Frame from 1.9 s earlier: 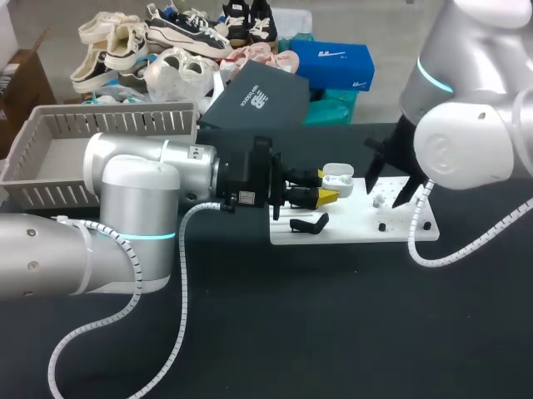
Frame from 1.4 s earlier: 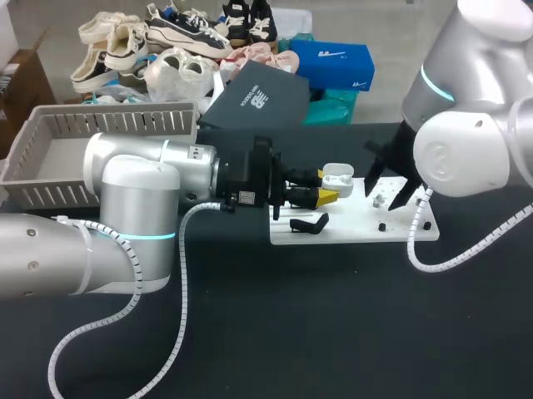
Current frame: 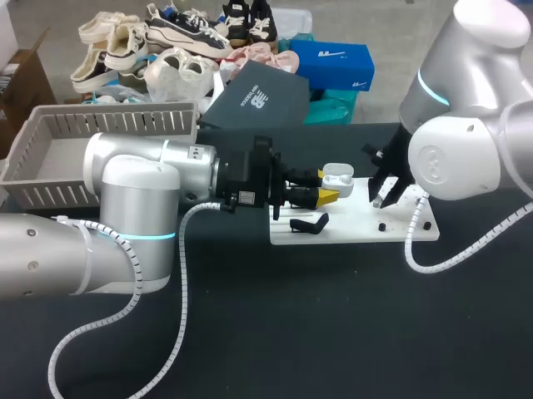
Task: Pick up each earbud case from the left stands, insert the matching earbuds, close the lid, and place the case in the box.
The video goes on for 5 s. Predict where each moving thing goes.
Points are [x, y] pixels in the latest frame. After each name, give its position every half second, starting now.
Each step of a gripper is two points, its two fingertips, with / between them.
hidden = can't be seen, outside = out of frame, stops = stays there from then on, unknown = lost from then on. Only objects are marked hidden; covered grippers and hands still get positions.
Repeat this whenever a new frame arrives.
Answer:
white earbud: [378, 200] [378, 195] [401, 166] [396, 159] [391, 151] [355, 154] [344, 156] [342, 162] [336, 164] [334, 167] [332, 170]
robot's right gripper: [376, 202]/[383, 206] [377, 197]/[384, 201] [399, 168]/[405, 173] [407, 150]/[414, 154] [391, 152]/[399, 156] [354, 155]/[363, 157] [343, 158]/[352, 159] [341, 164]/[350, 164] [335, 166]/[344, 166] [333, 170]/[342, 170] [330, 172]/[339, 172]

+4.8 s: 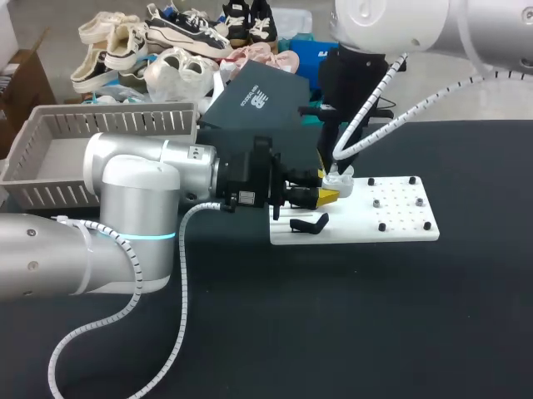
white earbud: [332, 170] [332, 170] [333, 170] [333, 170] [334, 169] [337, 161] [341, 152] [339, 156] [337, 160] [336, 164] [336, 166]
robot's right gripper: [330, 172]/[339, 172] [331, 173]/[339, 173] [331, 173]/[340, 173] [331, 174]/[340, 174] [332, 173]/[340, 174] [335, 158]/[344, 159] [343, 156]/[351, 158] [340, 162]/[348, 163] [337, 162]/[344, 163] [337, 166]/[344, 166] [337, 168]/[345, 168]

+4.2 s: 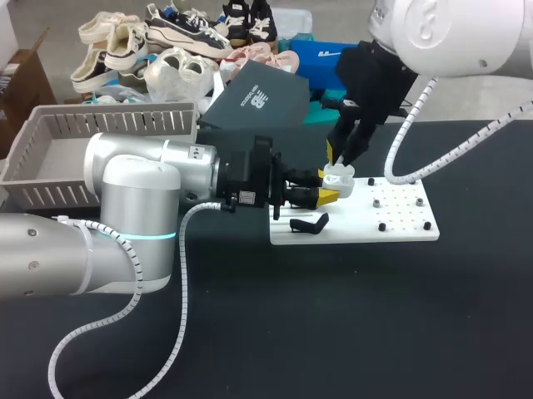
white earbud: [336, 162] [336, 165] [336, 167] [336, 170] [335, 171] [334, 173] [333, 175] [333, 177] stops
robot's right gripper: [336, 163]/[343, 163] [337, 167]/[345, 168] [336, 169]/[344, 169] [334, 171]/[342, 171] [333, 174]/[341, 174] [333, 175]/[341, 175] [332, 176]/[340, 176] [328, 177]/[341, 177] [330, 157]/[354, 159] [342, 149]/[391, 161] [343, 160]/[393, 169]

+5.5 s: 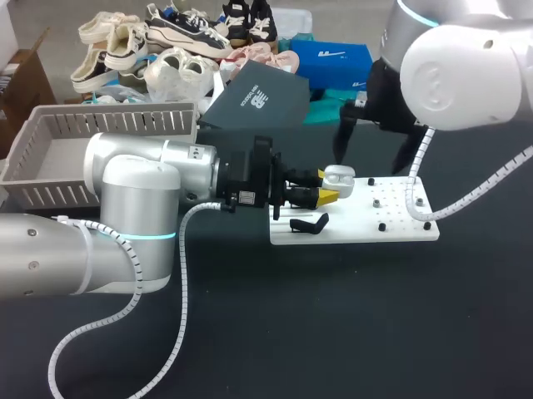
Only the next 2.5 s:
white earbud case: [338, 182] [336, 183] [305, 179] [254, 173] [195, 172] [153, 150]
robot's left gripper: [337, 184]/[338, 195] [337, 184]/[338, 195] [305, 167]/[307, 177] [251, 174]/[255, 183] [189, 174]/[196, 182] [149, 154]/[157, 160]
robot's right gripper: [342, 163]/[393, 171] [345, 151]/[395, 160] [367, 150]/[415, 159] stops

